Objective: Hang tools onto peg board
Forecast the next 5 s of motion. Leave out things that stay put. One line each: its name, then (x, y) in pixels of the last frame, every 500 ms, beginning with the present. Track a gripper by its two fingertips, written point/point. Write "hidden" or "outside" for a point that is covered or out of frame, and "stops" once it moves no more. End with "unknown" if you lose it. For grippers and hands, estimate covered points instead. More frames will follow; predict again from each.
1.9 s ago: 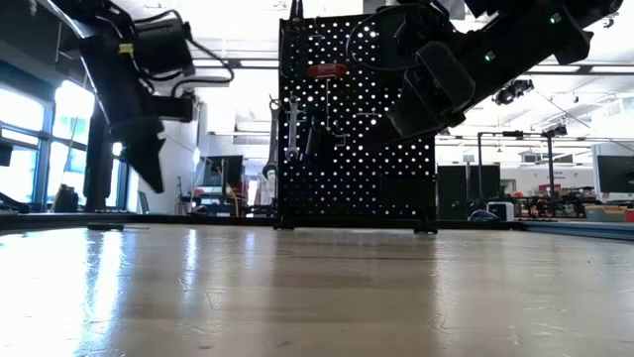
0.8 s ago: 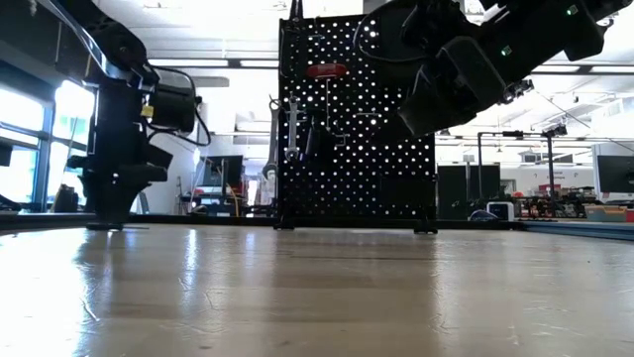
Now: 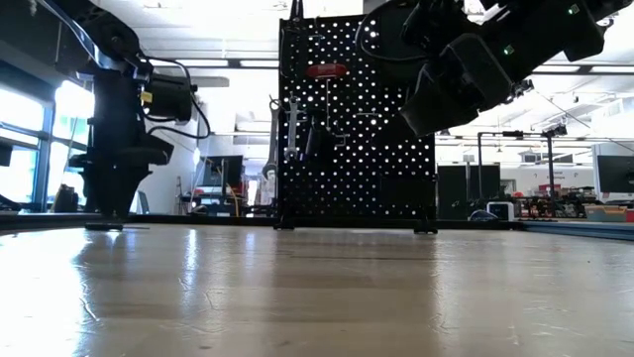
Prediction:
black-handled screwdriver: (113, 227) (113, 227) (123, 227) (141, 226) (226, 198) (270, 163) (317, 116) (372, 99) (407, 102) (412, 121) (406, 134)
robot's left gripper: (108, 214)/(120, 216) (116, 219)/(127, 219) (112, 237)/(117, 238) (143, 230)/(143, 230) (239, 195)/(239, 195) (276, 165)/(276, 164) (317, 101)/(317, 101) (375, 79)/(375, 79) (416, 89)/(416, 89) (418, 128)/(418, 128) (405, 132)/(406, 132)
robot's right gripper: (372, 154)/(371, 155) (374, 153)/(372, 154) (376, 164)/(374, 163) (377, 166)/(374, 166) (402, 192)/(398, 190) (429, 204)/(426, 199) (469, 224)/(467, 217) (493, 222)/(493, 216) (514, 214)/(512, 209) (522, 207)/(520, 202) (518, 203)/(517, 199)

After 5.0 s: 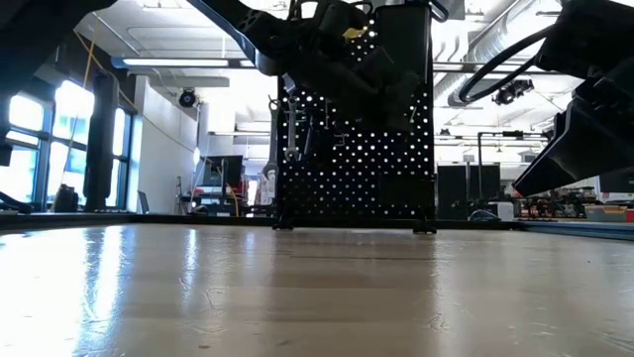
black-handled screwdriver: (406, 134) (398, 157) (398, 158) hidden hidden hidden hidden hidden hidden hidden hidden
robot's left gripper: (405, 132)/(406, 132) (400, 145)/(400, 145) (397, 146)/(399, 146) (393, 146)/(401, 146) (417, 121)/(426, 119) (424, 85)/(431, 85) (380, 40)/(384, 38) (297, 6)/(298, 0) (232, 19)/(231, 12) (210, 80)/(211, 74) (211, 82)/(211, 77)
robot's right gripper: (518, 203)/(517, 199) (513, 199)/(513, 196) (511, 197)/(511, 193) (510, 196)/(510, 193) (510, 196)/(510, 193) (495, 177)/(496, 174) (419, 59)/(421, 64) outside outside/(463, 8) (494, 40)/(486, 56) (495, 55)/(491, 67)

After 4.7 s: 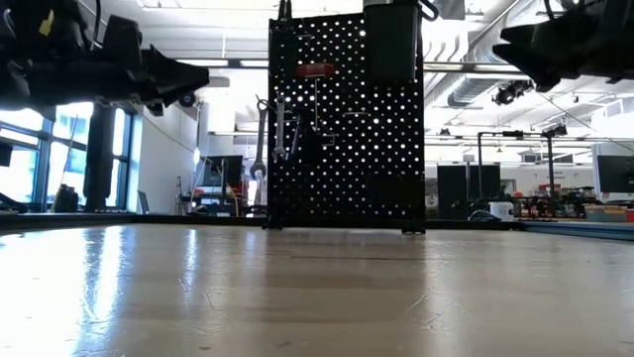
robot's left gripper: (211, 79)/(211, 73) (212, 86)/(211, 81) (202, 78)/(201, 74) (177, 77)/(175, 72) (175, 99)/(172, 93) stops
robot's right gripper: (498, 42)/(491, 56) (492, 65)/(488, 76) (486, 82)/(484, 91) (484, 83)/(483, 93) (482, 97)/(485, 105) (482, 110)/(485, 122) (484, 121)/(492, 131) stops

